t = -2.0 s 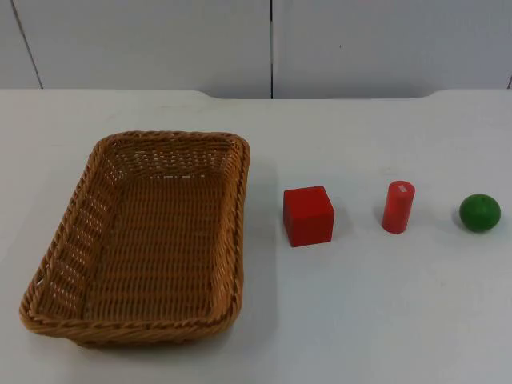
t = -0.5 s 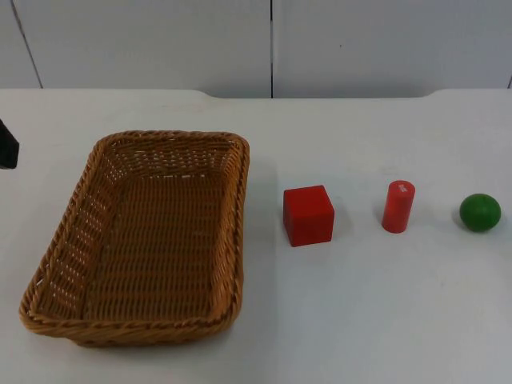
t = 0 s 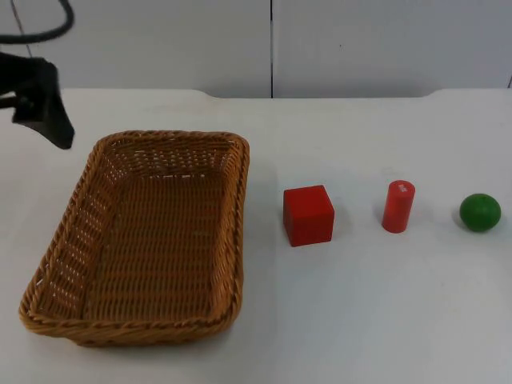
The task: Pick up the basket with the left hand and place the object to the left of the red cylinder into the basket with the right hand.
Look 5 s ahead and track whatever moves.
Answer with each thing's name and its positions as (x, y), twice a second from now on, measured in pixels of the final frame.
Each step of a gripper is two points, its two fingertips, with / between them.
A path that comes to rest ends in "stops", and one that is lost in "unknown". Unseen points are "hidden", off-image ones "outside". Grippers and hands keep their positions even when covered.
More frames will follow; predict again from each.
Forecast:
brown wicker basket: (142, 237) (142, 237) (154, 238) (112, 260) (70, 282) (91, 259) (98, 251) stops
red cube: (308, 215) (308, 215) (308, 215) (308, 215) (308, 215) (308, 215) (308, 215) (308, 215) (308, 215) (321, 151) (343, 44)
left gripper: (67, 147)/(0, 141) (137, 226)/(52, 229) (110, 246)/(82, 236) (56, 256)/(41, 249) (2, 267)/(0, 262) (23, 251)/(0, 248) (29, 247)/(0, 244) stops
right gripper: outside outside outside outside outside outside (509, 155)/(510, 148) (406, 182)/(443, 174) (303, 209)/(375, 200) (282, 155)/(358, 147) (314, 46)/(375, 42)

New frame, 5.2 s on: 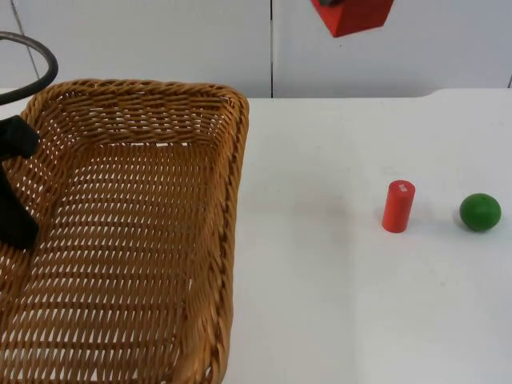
brown wicker basket: (100, 249) (100, 249) (100, 250) (100, 252) (99, 254) (99, 253) (149, 225) (190, 207) (198, 227) stops
red cube: (352, 2) (267, 54) (182, 125) (170, 172) (170, 178) (171, 178) (212, 169) (245, 167) (246, 190) stops
left gripper: (30, 245)/(0, 242) (30, 245)/(0, 242) (30, 246)/(0, 243) (30, 247)/(0, 244) (29, 248)/(0, 245) (29, 248)/(0, 245) (90, 226)/(59, 218) (143, 211)/(110, 201) (156, 216)/(116, 215) (143, 186)/(73, 205) outside
right gripper: (326, 2)/(382, 0) (244, 66)/(295, 37) (162, 139)/(206, 106) (149, 182)/(194, 146) outside outside outside outside outside outside outside

